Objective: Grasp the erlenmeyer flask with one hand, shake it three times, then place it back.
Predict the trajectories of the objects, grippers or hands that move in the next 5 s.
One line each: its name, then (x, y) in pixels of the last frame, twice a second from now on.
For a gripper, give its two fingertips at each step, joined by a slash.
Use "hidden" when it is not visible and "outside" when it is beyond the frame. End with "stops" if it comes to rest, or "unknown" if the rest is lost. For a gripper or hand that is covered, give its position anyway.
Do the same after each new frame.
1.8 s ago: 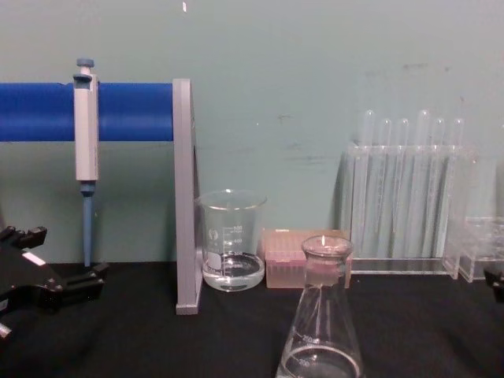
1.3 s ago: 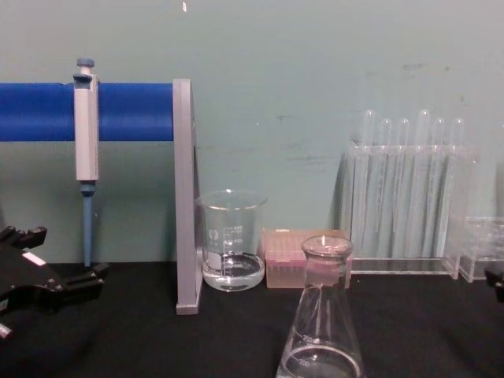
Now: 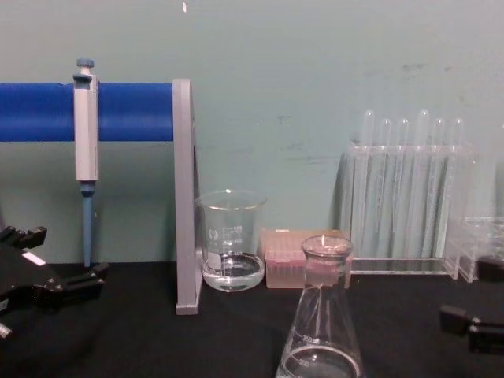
robot's right gripper: (450, 312)/(487, 264) (395, 320)/(428, 273) (357, 310)/(390, 269) (331, 299)/(363, 260) (318, 295)/(347, 256) (306, 292)/(334, 253) (296, 288)/(325, 250) (294, 288)/(323, 251) (294, 288)/(324, 250) (294, 288)/(323, 251) (299, 279)/(316, 257)

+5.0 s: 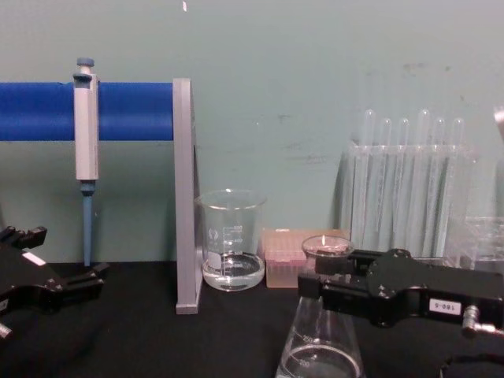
glass erlenmeyer flask: (322, 328) (322, 327) (322, 327) (330, 280) (352, 224) (371, 203) (357, 207) (308, 219) (274, 227) (332, 211) (428, 194)
robot's right gripper: (299, 279)/(316, 257) (301, 276)/(315, 259) (302, 276)/(316, 260) (313, 224)/(329, 214) (340, 154)/(361, 147) (365, 138)/(388, 133) (357, 142)/(380, 136) (291, 152)/(314, 143) (245, 163)/(266, 151) (311, 146)/(333, 136) (438, 133)/(464, 126)

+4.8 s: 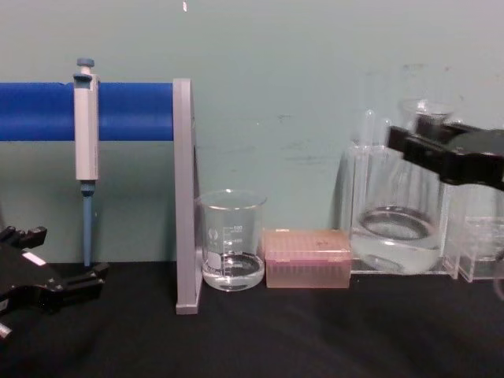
glass erlenmeyer flask: (405, 194) (463, 195) (399, 199) (332, 207) (341, 206) (391, 198) (407, 202) (422, 206) (388, 217) (355, 228) (335, 246)
robot's right gripper: (394, 133)/(418, 126) (456, 134)/(482, 128) (389, 136)/(413, 128) (310, 140)/(333, 130) (308, 143)/(331, 133) (425, 130)/(449, 123) (477, 133)/(502, 126) (414, 143)/(436, 135) (336, 154)/(356, 145) (324, 159)/(344, 150) (321, 181)/(339, 171)

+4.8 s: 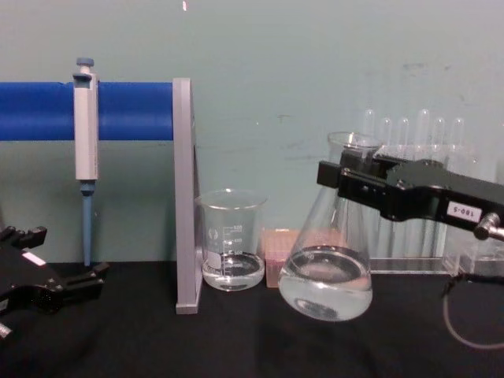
glass erlenmeyer flask: (335, 234) (336, 264) (338, 295) (338, 321) (336, 330) (334, 338) stops
robot's right gripper: (323, 168)/(342, 159) (321, 209)/(338, 198) (322, 247)/(337, 232) (320, 266)/(334, 250) (317, 274)/(331, 258) (315, 280)/(329, 264) (314, 282)/(329, 266) (315, 282)/(329, 266) (309, 289)/(334, 263) (307, 293)/(338, 259) (314, 301)/(343, 265)

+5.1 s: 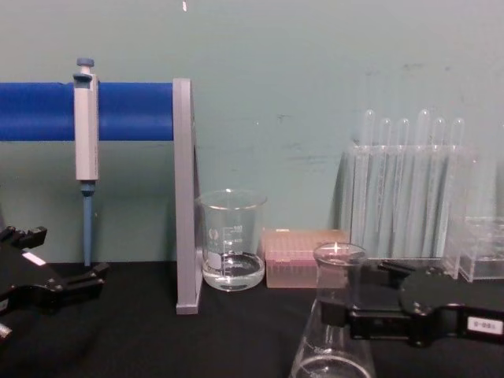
robot's right gripper: (321, 305)/(350, 268) (387, 324)/(411, 285) (447, 279)/(487, 255) (439, 228)/(493, 210) (433, 263)/(489, 244) (433, 268)/(488, 250) stops

